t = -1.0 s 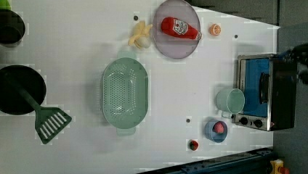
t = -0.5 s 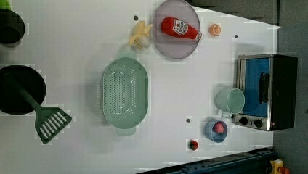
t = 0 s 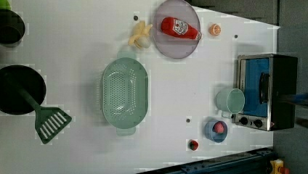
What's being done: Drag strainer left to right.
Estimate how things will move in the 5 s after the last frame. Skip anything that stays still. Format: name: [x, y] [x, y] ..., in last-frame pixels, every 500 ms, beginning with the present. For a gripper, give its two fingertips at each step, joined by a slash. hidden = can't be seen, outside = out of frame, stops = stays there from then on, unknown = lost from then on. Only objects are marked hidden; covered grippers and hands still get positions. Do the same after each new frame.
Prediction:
green strainer: [125, 93] [125, 93] [125, 93] [125, 93] [130, 94] [135, 95] [147, 94] [168, 93] [188, 89] [206, 87] [211, 89]
black robot gripper: [278, 98]/[301, 130] [164, 103]/[184, 126] [132, 93]/[143, 119] [124, 88]/[132, 113] [129, 88]/[135, 111] [139, 86]/[143, 109] [152, 84]/[154, 107] [169, 85]/[171, 106] [188, 81]/[190, 101] [205, 81]/[206, 100] [210, 82]/[212, 101]

